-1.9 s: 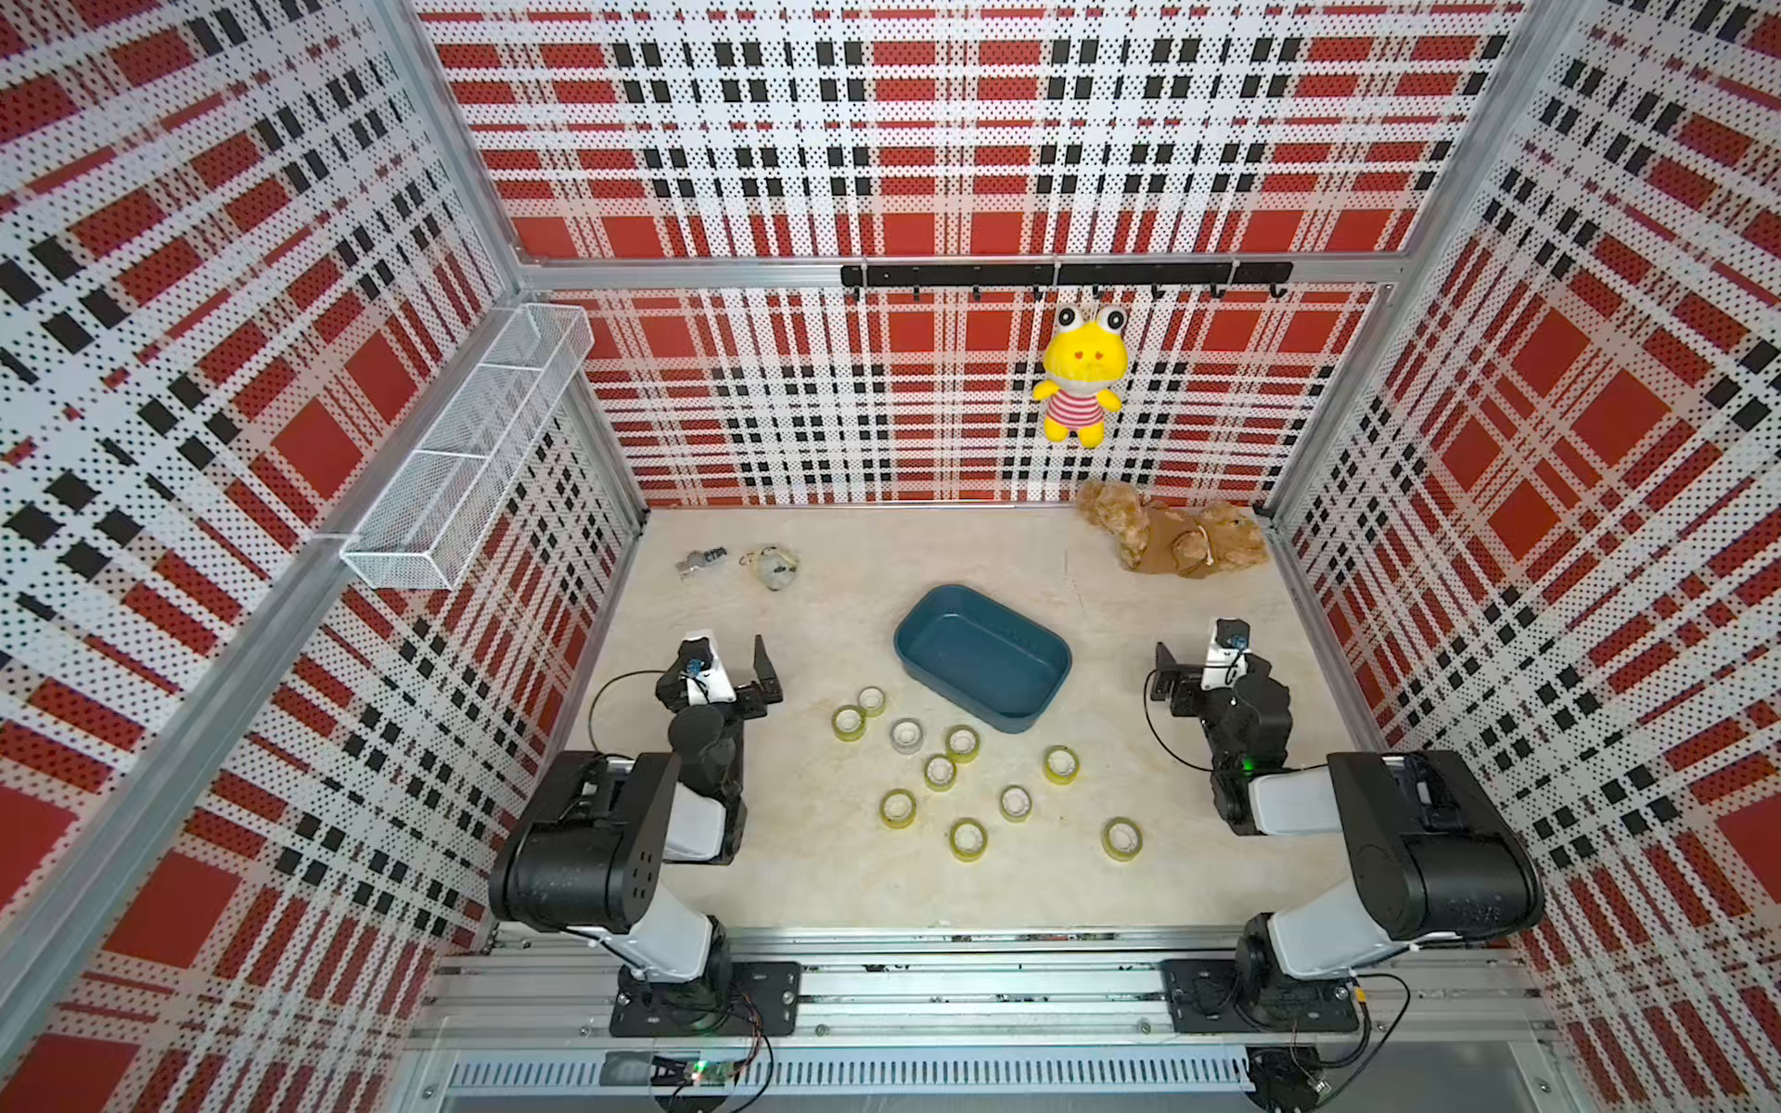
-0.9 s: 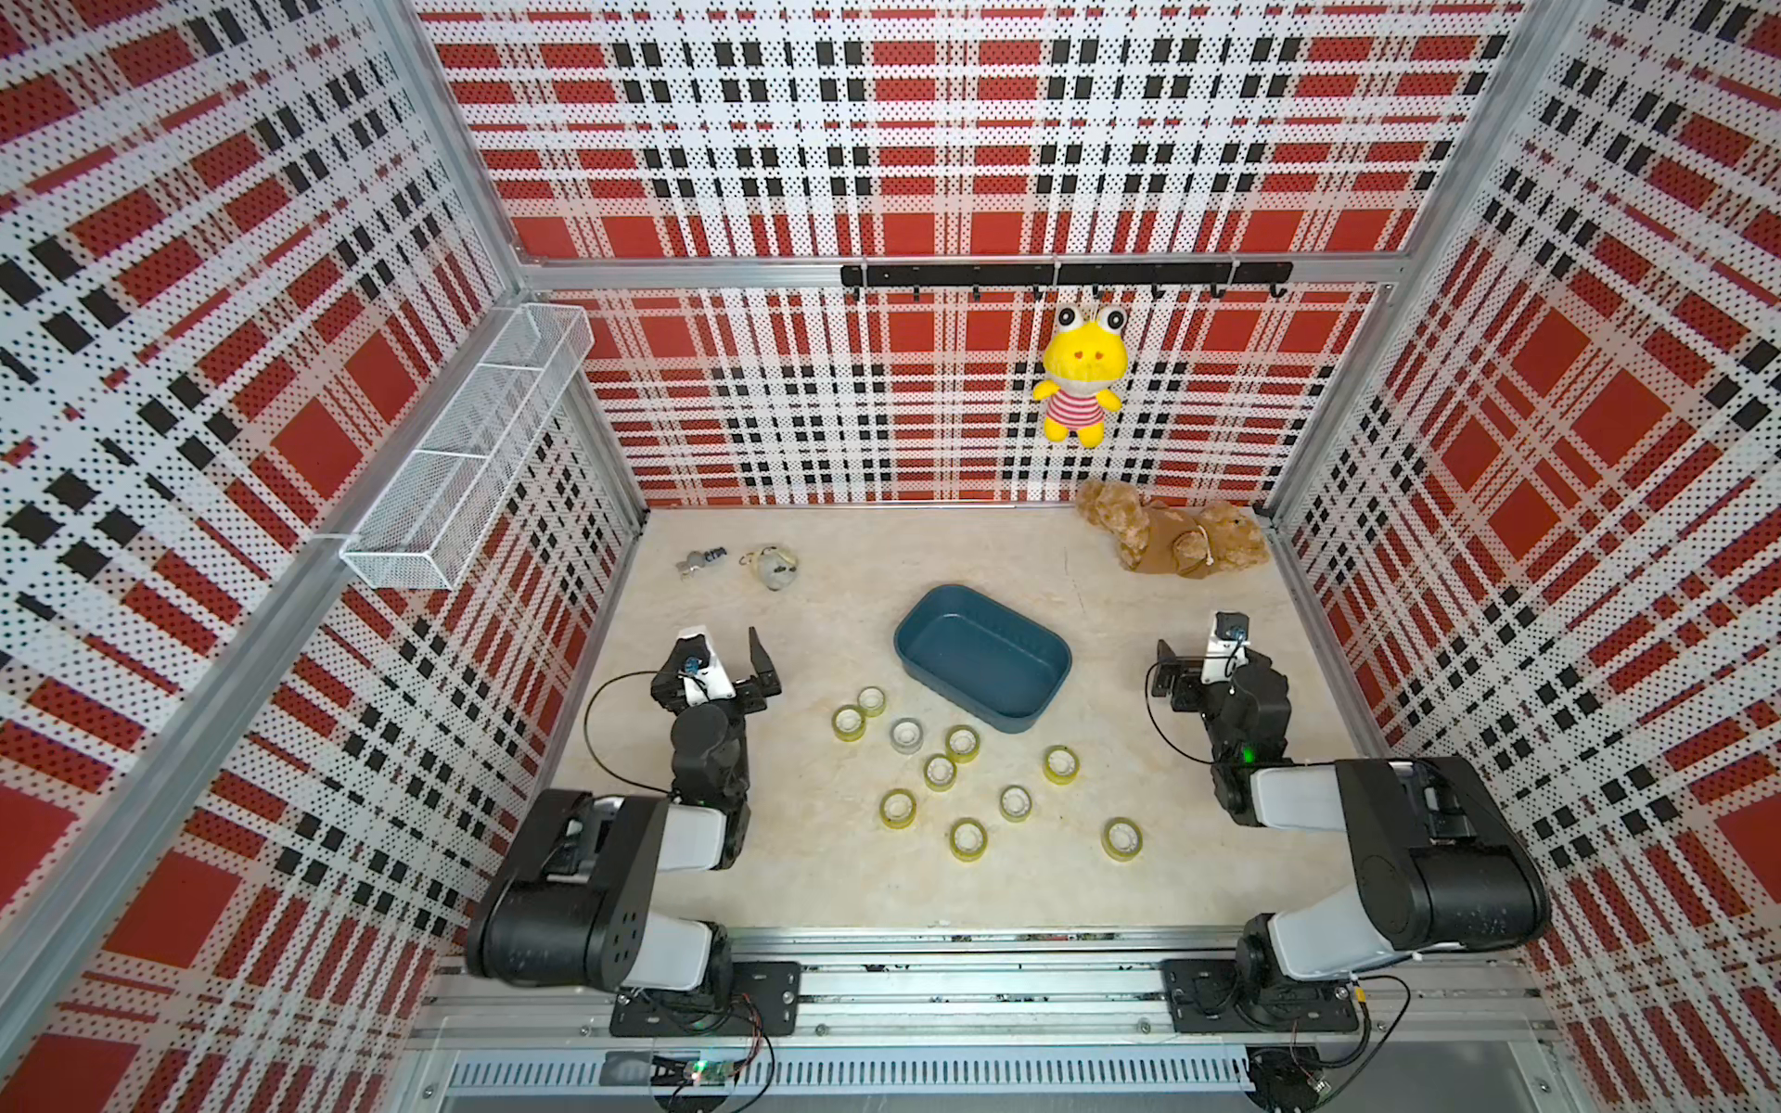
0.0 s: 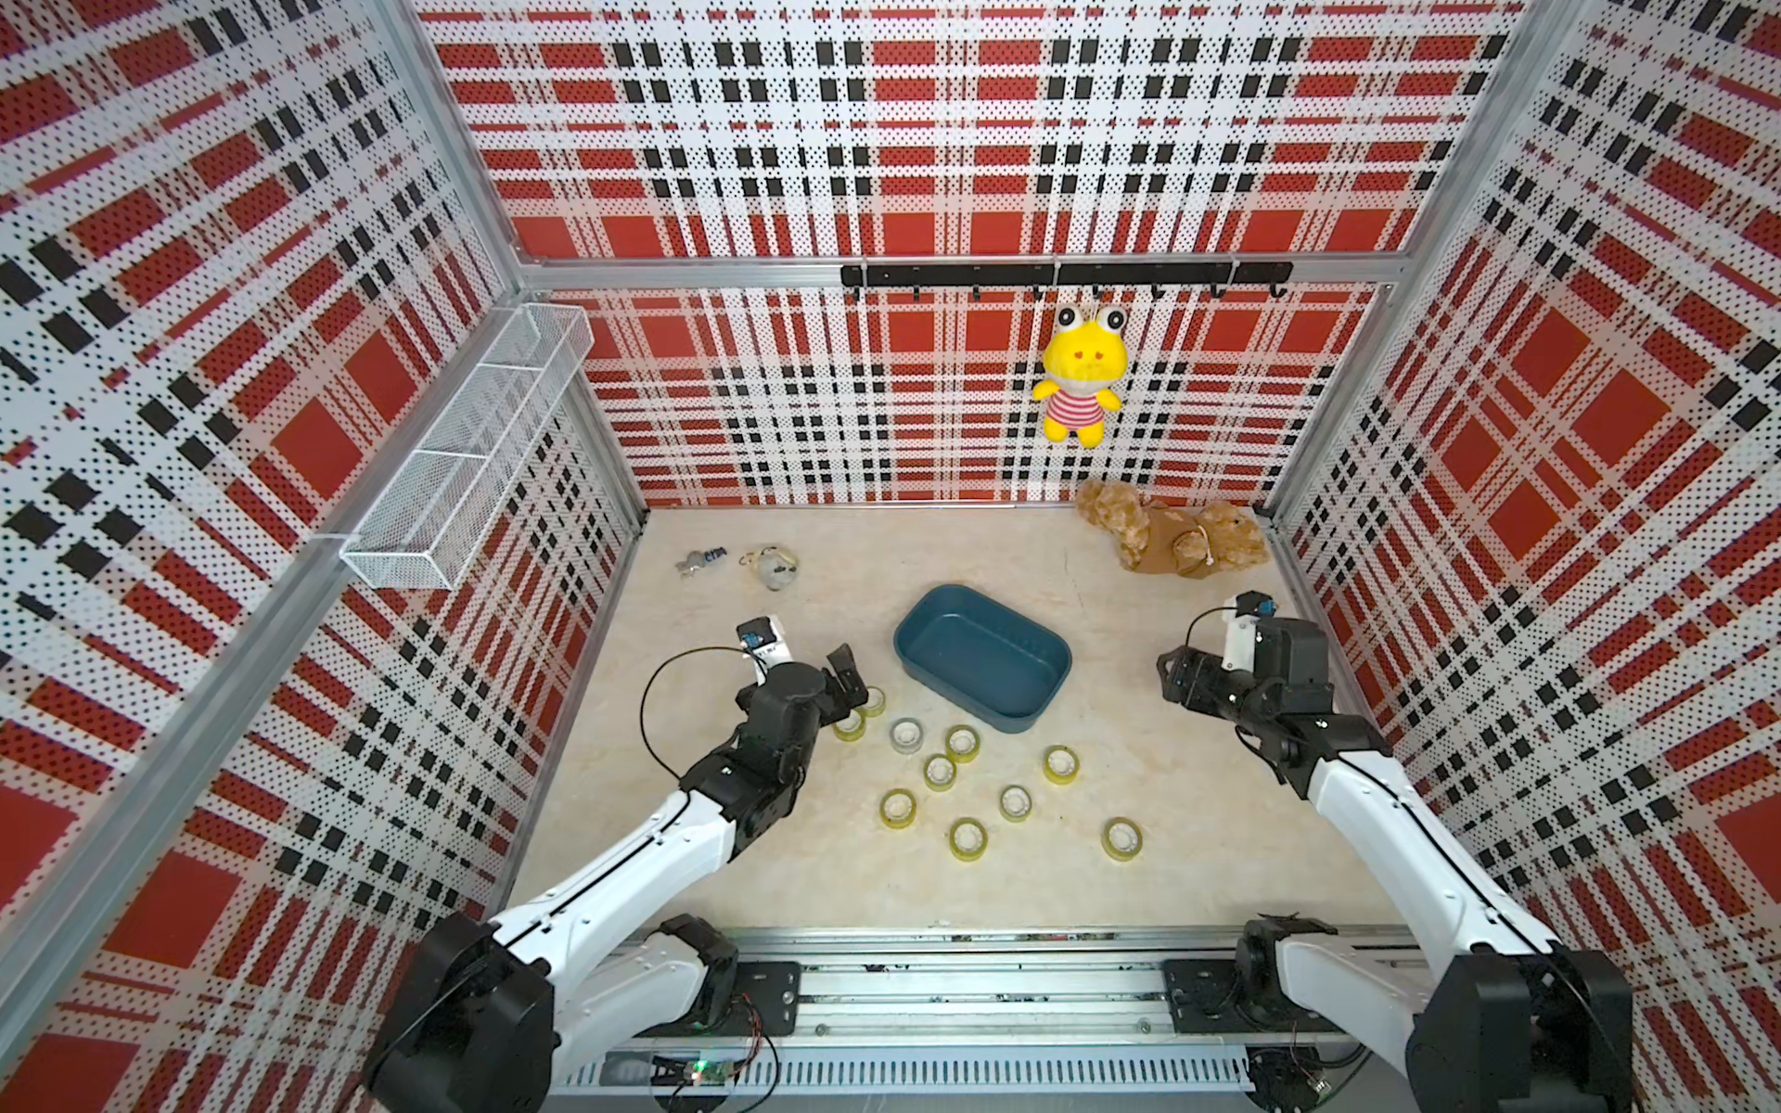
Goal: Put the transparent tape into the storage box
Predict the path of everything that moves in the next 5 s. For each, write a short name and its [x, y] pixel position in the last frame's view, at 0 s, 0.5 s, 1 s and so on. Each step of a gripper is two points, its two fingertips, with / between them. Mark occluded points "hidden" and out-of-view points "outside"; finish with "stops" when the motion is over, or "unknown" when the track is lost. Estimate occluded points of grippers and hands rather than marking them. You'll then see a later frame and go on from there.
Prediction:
yellowish tape roll: [1060, 762] [1060, 762] hidden hidden hidden hidden hidden hidden hidden hidden [977, 673]
robot's left gripper: [780, 675]/[847, 649] [784, 682]/[845, 651] [796, 688]/[857, 659] [798, 689]/[859, 660] [804, 689]/[866, 662] [807, 690]/[868, 663] [824, 674]/[886, 648] [858, 625]/[920, 600] [842, 622]/[900, 594] [834, 656]/[892, 629] [849, 678]/[908, 653]
robot's right gripper: [1157, 662]/[1206, 675] [1069, 755]/[1104, 752] [1041, 765]/[1070, 757] [1033, 773]/[1060, 764] [1048, 779]/[1071, 771] [1056, 776]/[1067, 773] [1067, 754]/[1078, 751] [1037, 686]/[1047, 684] [993, 659]/[1003, 656] [962, 662]/[984, 657] [1000, 654]/[1031, 648]

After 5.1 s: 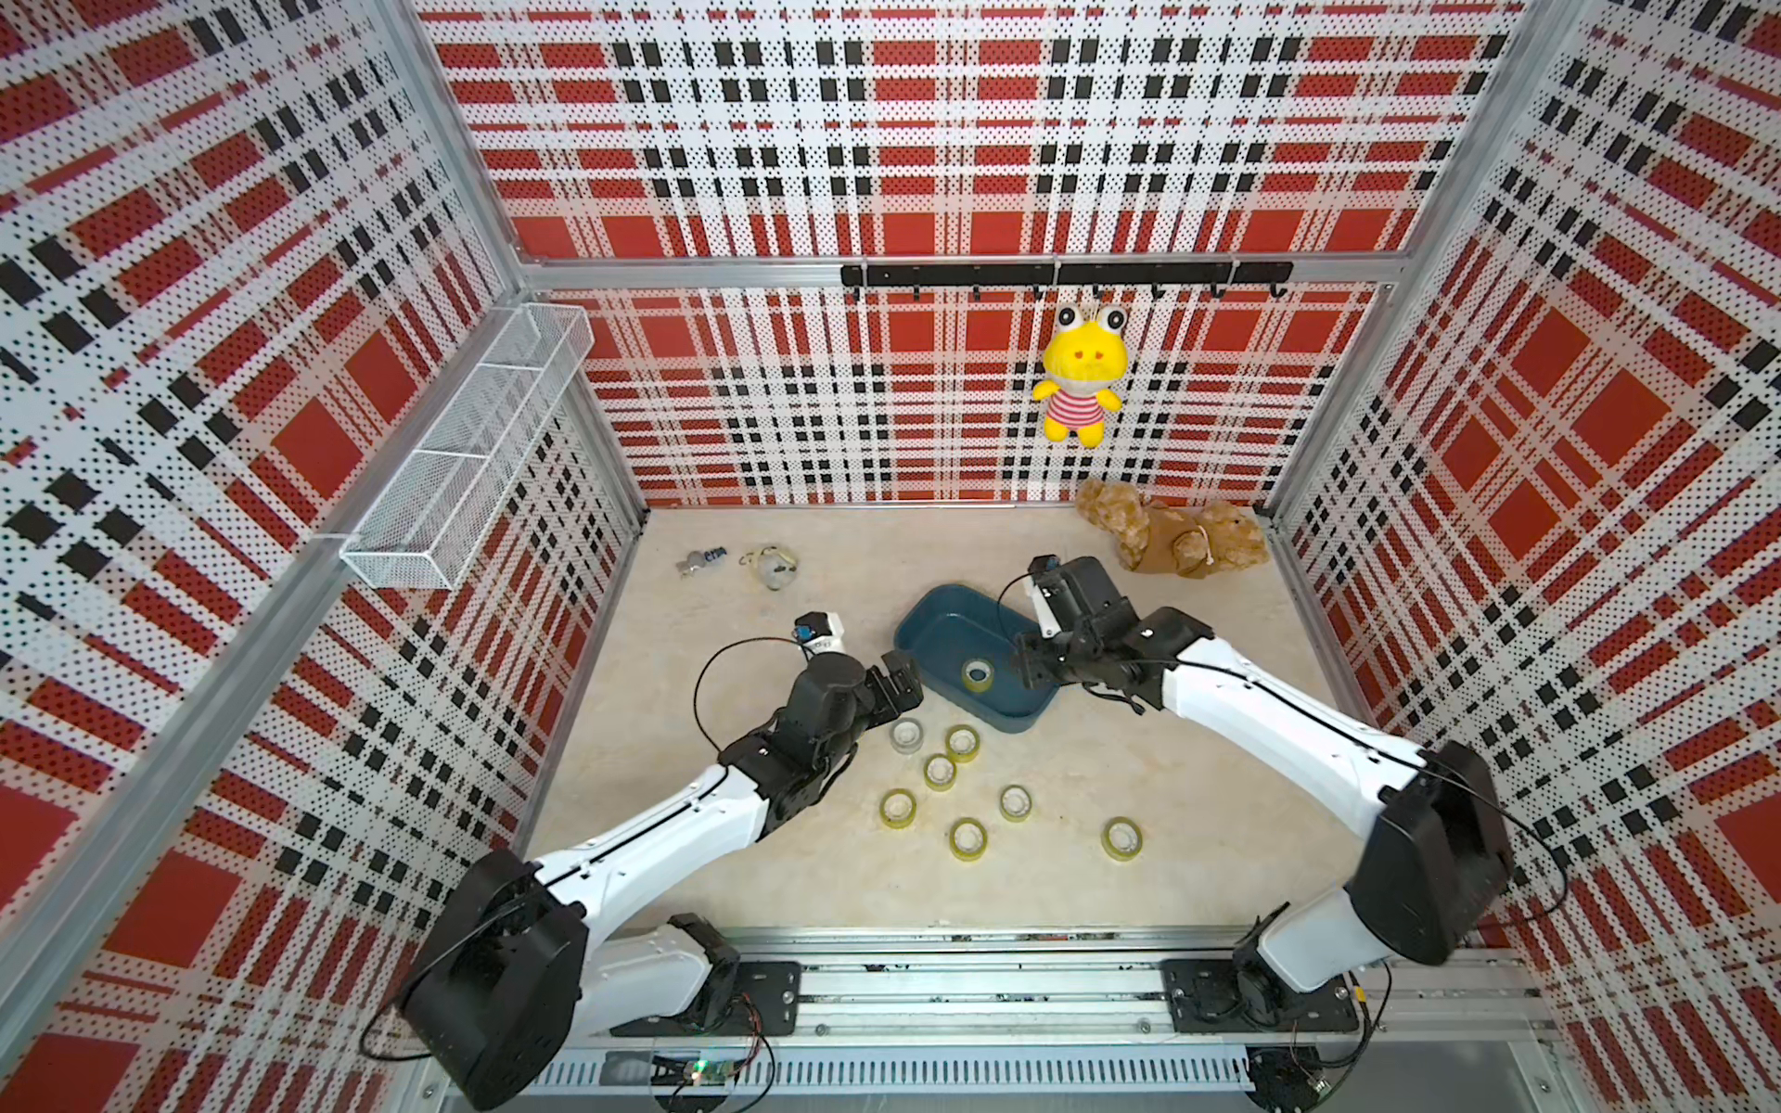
yellowish tape roll: [1121, 838] [1121, 838] hidden hidden hidden hidden hidden [935, 643] [935, 643] hidden [935, 643]
robot's left gripper: [856, 681]/[915, 657] [876, 684]/[937, 662] [877, 681]/[938, 659] [874, 677]/[936, 654] [871, 677]/[933, 654] [872, 626]/[927, 596] [816, 661]/[866, 626] [831, 674]/[885, 643] [888, 658]/[948, 633] stops
robot's right gripper: [1014, 660]/[1046, 654] [1095, 793]/[1128, 791] [1097, 846]/[1128, 844] [1090, 851]/[1117, 849] [1095, 839]/[1104, 838] [1016, 647]/[1025, 645] [930, 630]/[937, 629] [938, 642]/[968, 634] [1016, 656]/[1051, 646] [1067, 762]/[1100, 757] [1039, 793]/[1073, 790]

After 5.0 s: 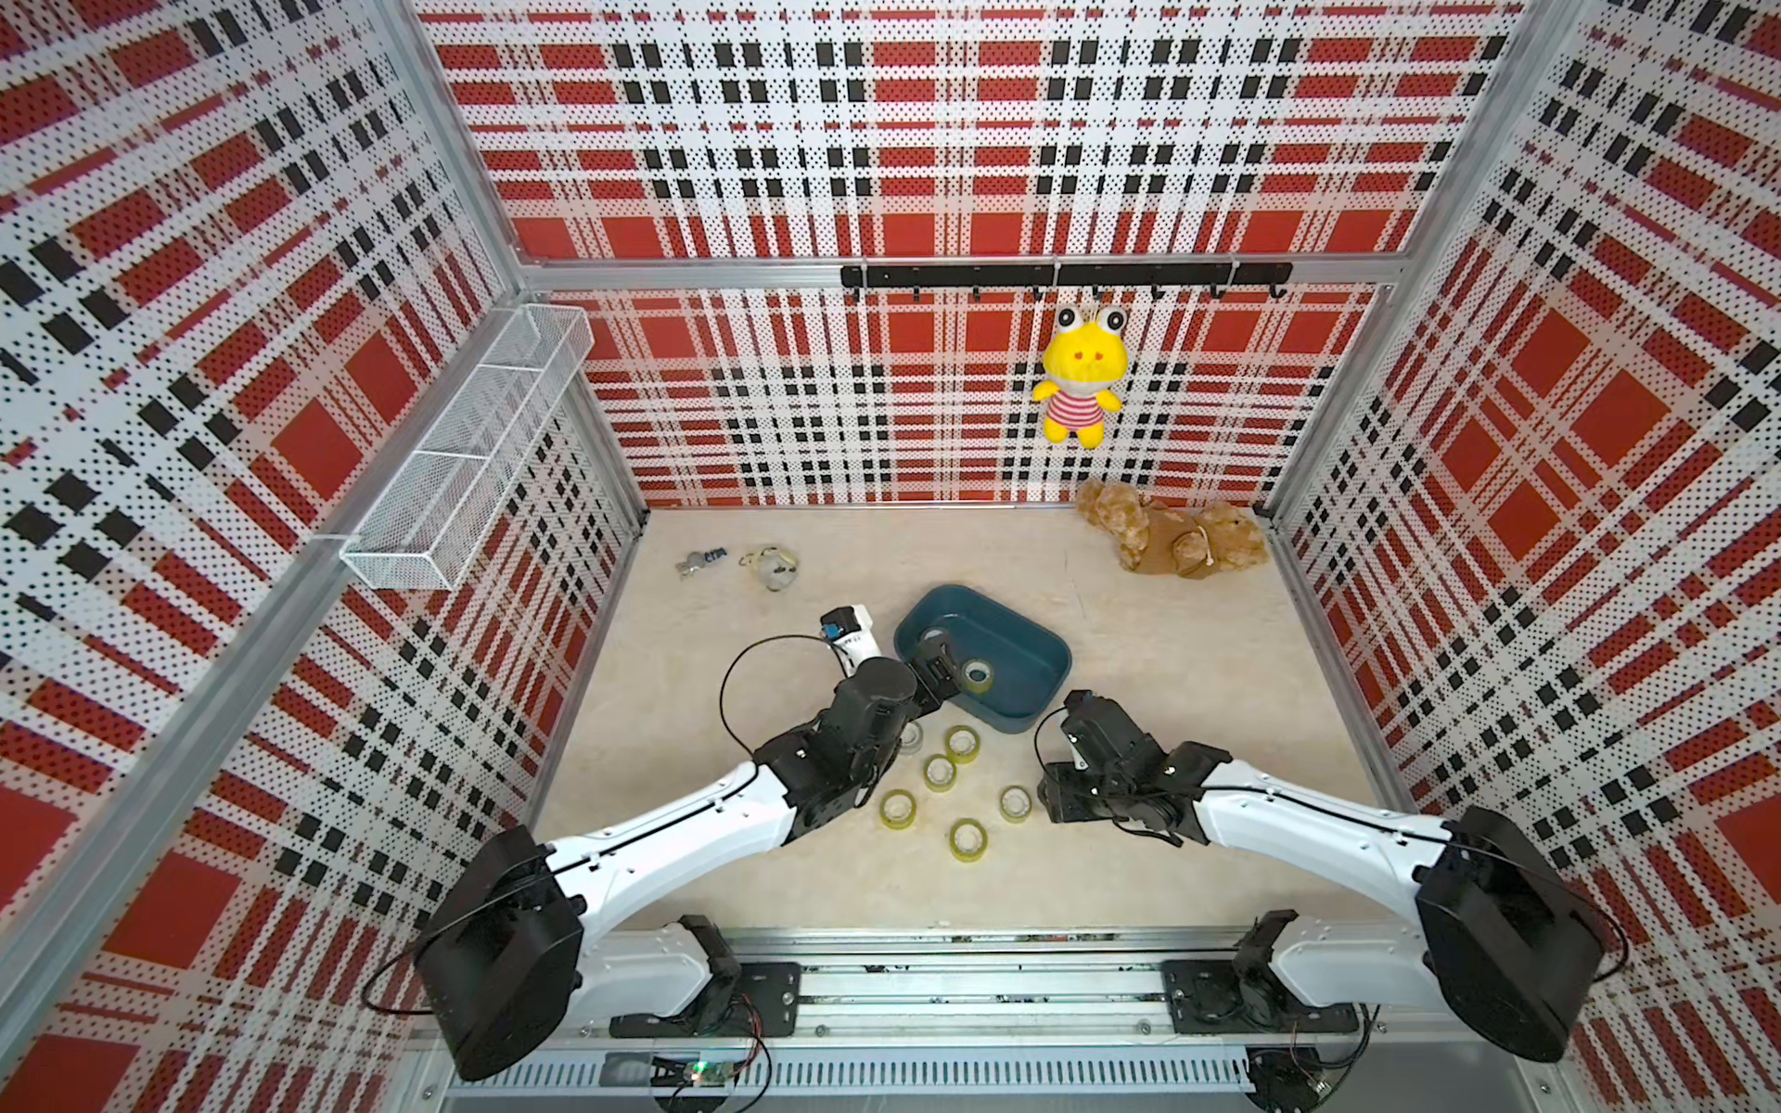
pale clear tape roll: [1016, 801] [1016, 801] [1058, 807] hidden hidden hidden hidden hidden hidden [993, 651] [993, 651]
robot's left gripper: [889, 666]/[950, 637] [886, 661]/[946, 632] [900, 658]/[962, 630] [860, 658]/[920, 628] [782, 700]/[835, 661] [800, 709]/[854, 672] [818, 700]/[873, 667] [866, 668]/[922, 640] [847, 672]/[904, 642] [840, 676]/[896, 647] [872, 682]/[930, 655]
robot's right gripper: [1039, 793]/[1073, 790] [1014, 797]/[1049, 793] [1067, 800]/[1107, 795] [1047, 791]/[1083, 785] [1033, 819]/[1064, 810] [1034, 813]/[1045, 809] [1037, 769]/[1043, 767] [996, 647]/[1001, 645] [990, 651]/[1010, 646] [1014, 632]/[1043, 627] [1035, 742]/[1039, 741]

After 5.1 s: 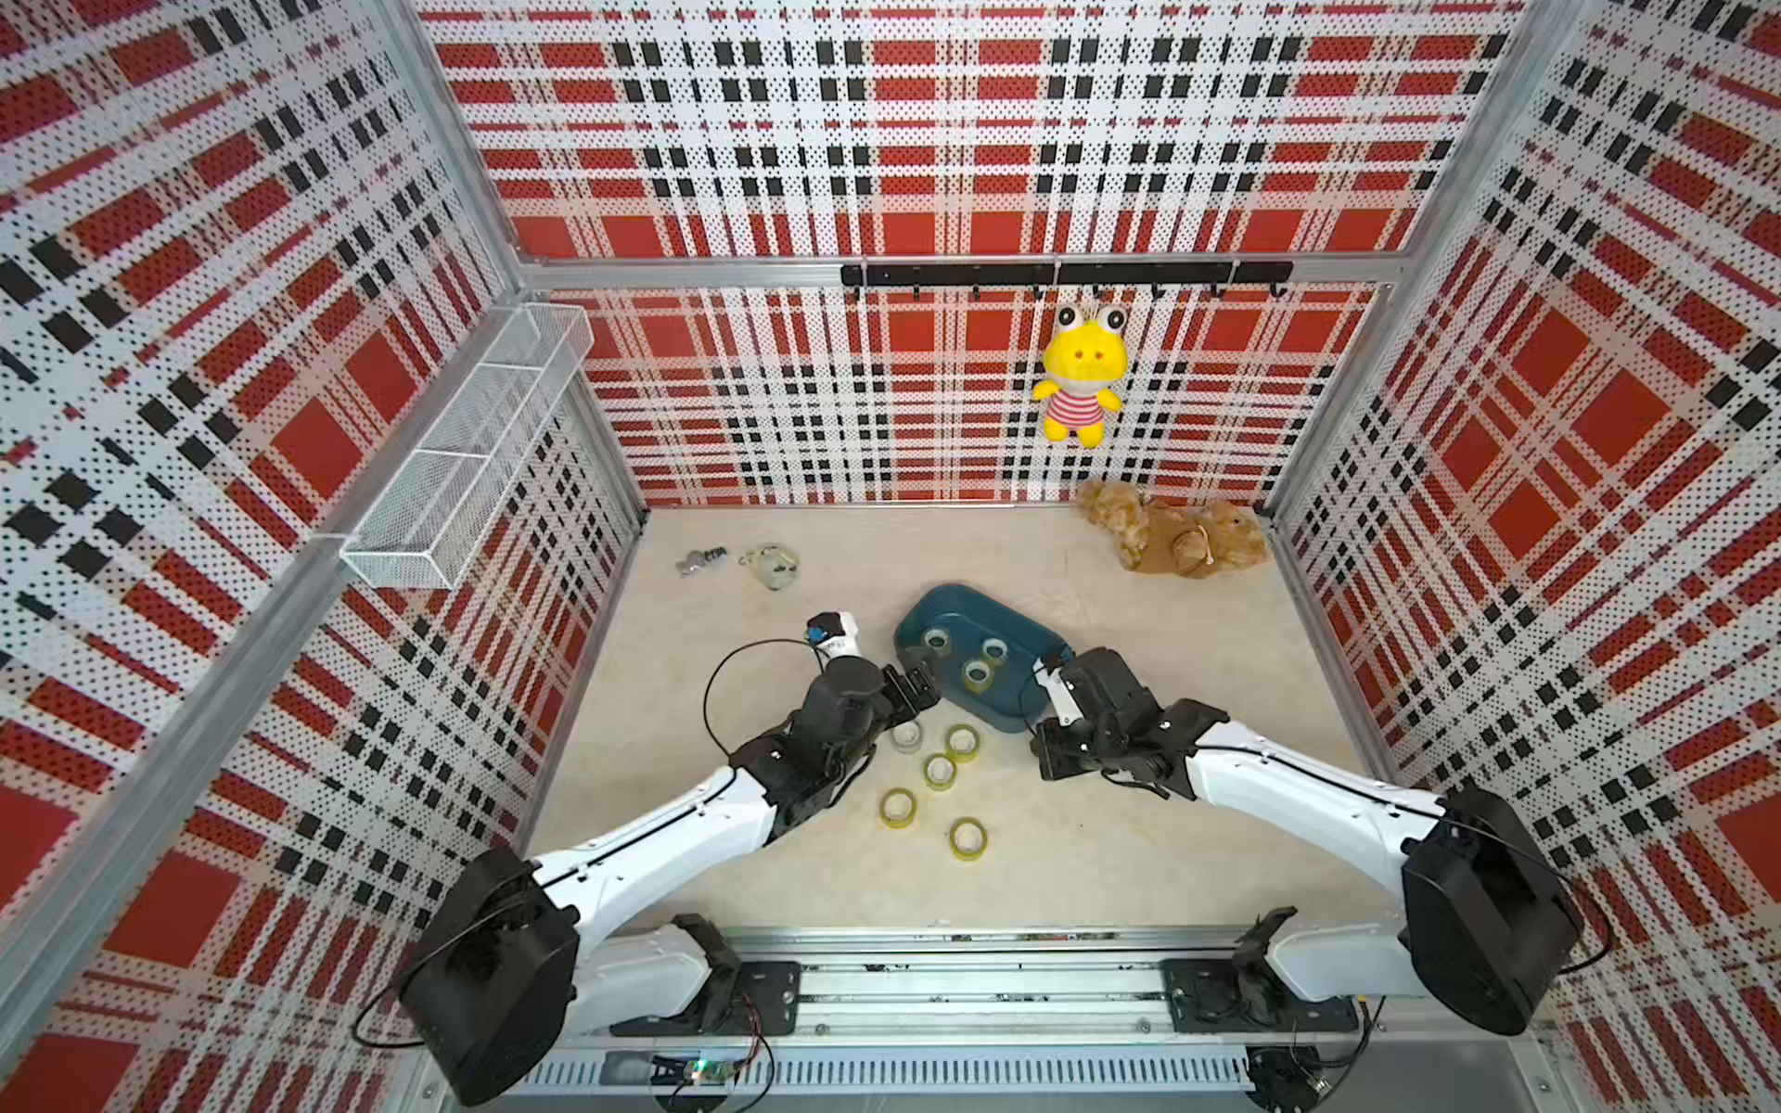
yellowish tape roll: [968, 838] [968, 838] [968, 838] [968, 838] [968, 838] [992, 823] [1027, 801] hidden hidden hidden hidden
robot's left gripper: [876, 680]/[934, 653] [863, 669]/[921, 641] [839, 679]/[896, 649] [807, 690]/[861, 655] [807, 692]/[860, 657] [807, 693]/[861, 658] [812, 696]/[867, 661] [814, 695]/[868, 661] [813, 695]/[868, 661] [813, 674]/[866, 639] [815, 616]/[865, 581]
robot's right gripper: [1034, 747]/[1036, 747] [1020, 721]/[1022, 721] [1027, 699]/[1038, 697] [1004, 766]/[1029, 756] [971, 836]/[995, 818] [982, 824]/[1008, 804] [1008, 798]/[1037, 782] [1004, 821]/[1031, 803] [1005, 819]/[1019, 810] [1005, 752]/[1012, 748] [946, 612]/[953, 610]

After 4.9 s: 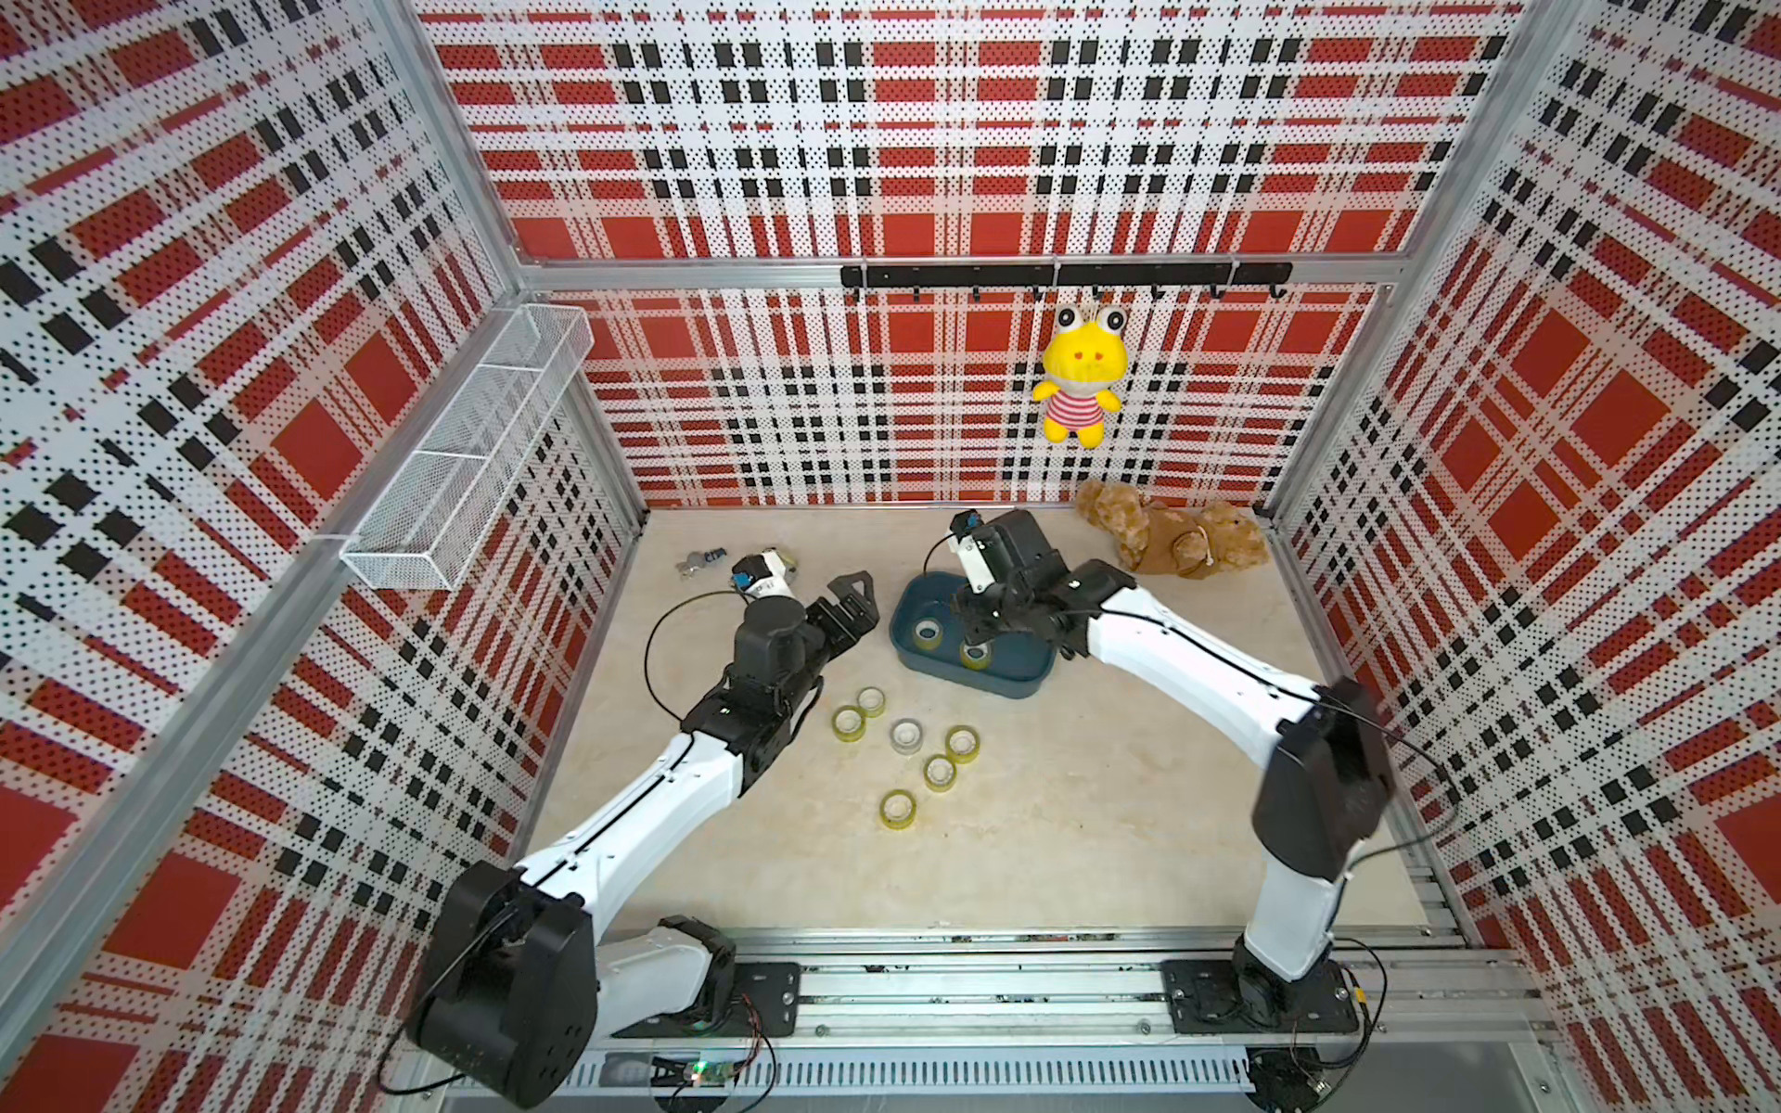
yellowish tape roll: [963, 743] [963, 743] [963, 743] [963, 743] [963, 743] [963, 743] [974, 748] [986, 753] [1001, 759] [1025, 767] hidden
robot's left gripper: [817, 611]/[867, 576] [801, 667]/[852, 631] [831, 683]/[884, 652] [848, 678]/[901, 647] [850, 681]/[902, 649] [834, 697]/[886, 663] [801, 701]/[849, 662] [800, 705]/[848, 667] [809, 708]/[858, 672] [835, 704]/[887, 670] [834, 703]/[886, 669]
robot's right gripper: [956, 610]/[963, 607] [939, 599]/[946, 597] [946, 620]/[973, 615] [997, 603]/[1027, 597] [1035, 707]/[1064, 702] [1010, 735]/[1037, 728] [967, 729]/[994, 721] [960, 734]/[988, 724] [1015, 759]/[1046, 748] [1027, 765]/[1056, 756] [1044, 763]/[1052, 761]

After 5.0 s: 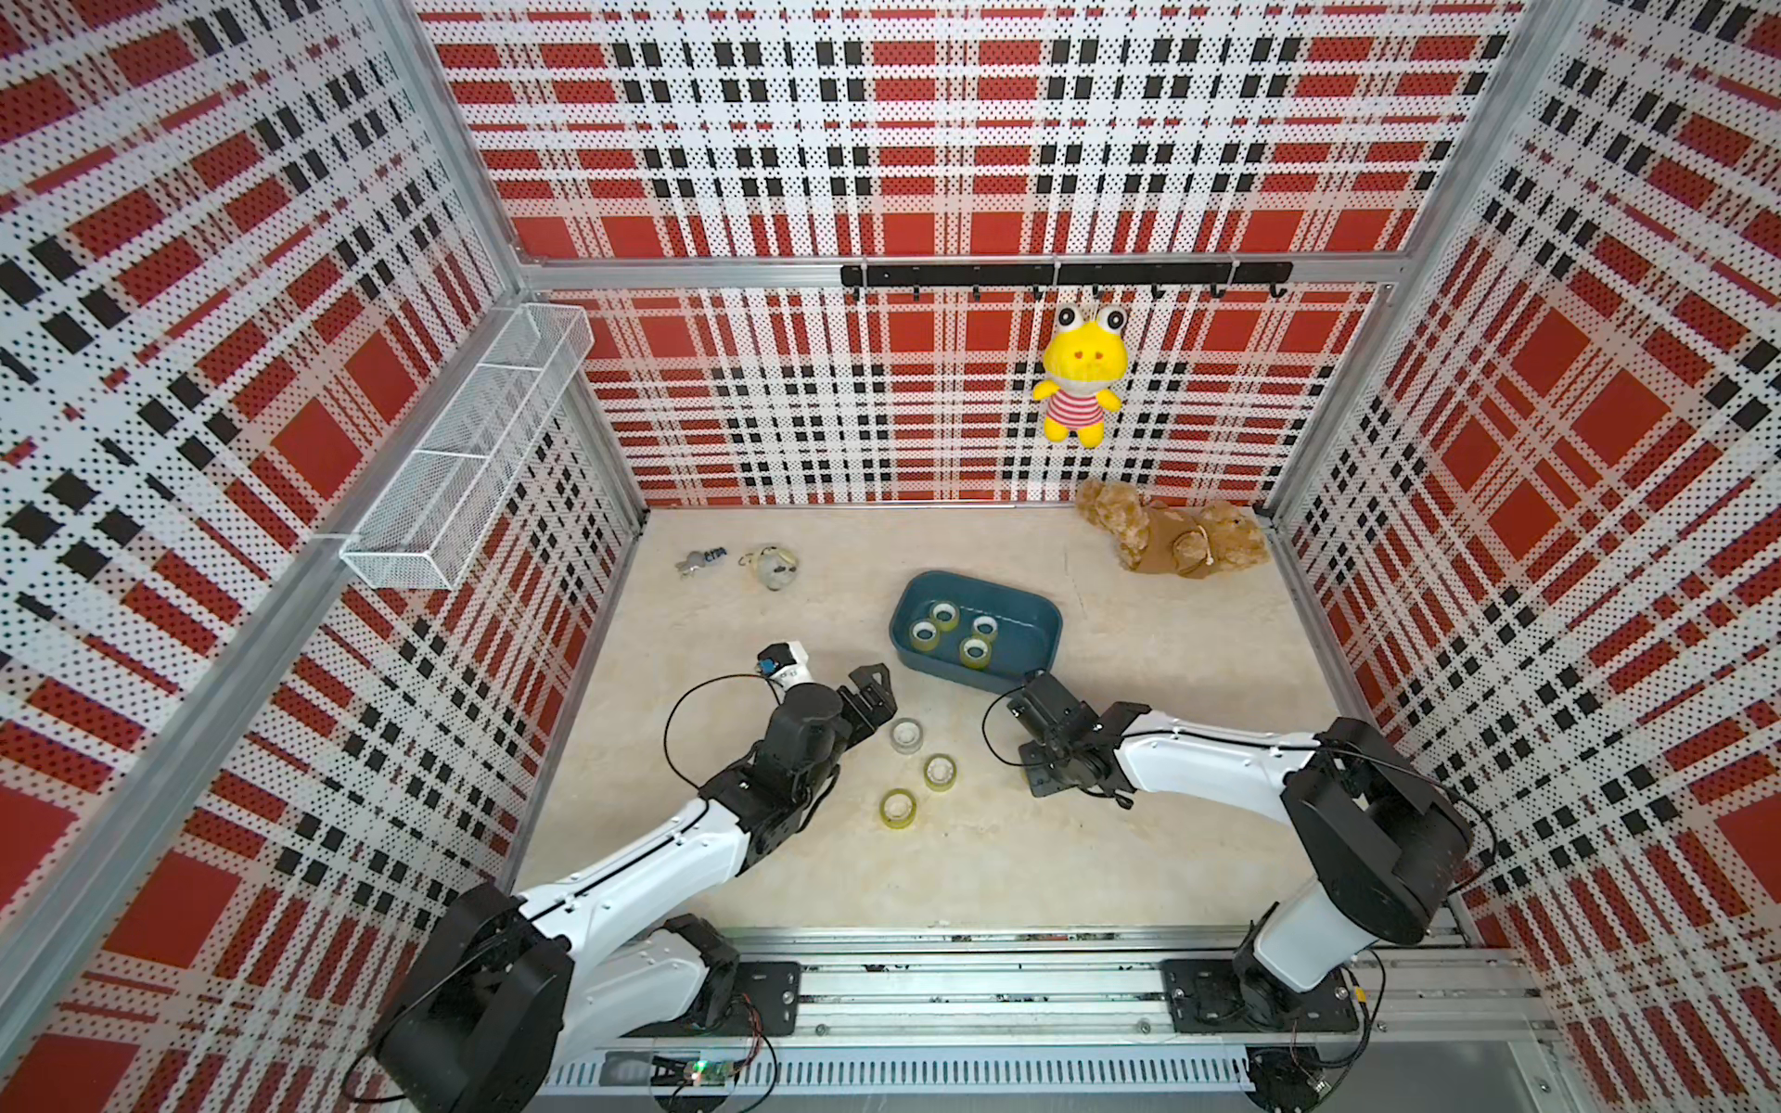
robot's left gripper: [834, 703]/[886, 669] [838, 677]/[889, 643] [822, 648]/[872, 613] [822, 668]/[872, 634] [806, 694]/[857, 658] [759, 706]/[806, 665] [736, 718]/[781, 673] [747, 728]/[791, 685] [778, 724]/[827, 686] [774, 721]/[824, 682] [786, 709]/[837, 671]
robot's right gripper: [1044, 763]/[1052, 761] [1050, 655]/[1059, 653] [1019, 630]/[1026, 628] [1011, 623]/[1034, 616] [1018, 625]/[1048, 618] [944, 719]/[969, 706] [883, 744]/[903, 728] [906, 753]/[926, 737] [969, 754]/[990, 739] [977, 744]/[984, 739] [983, 703]/[991, 699]

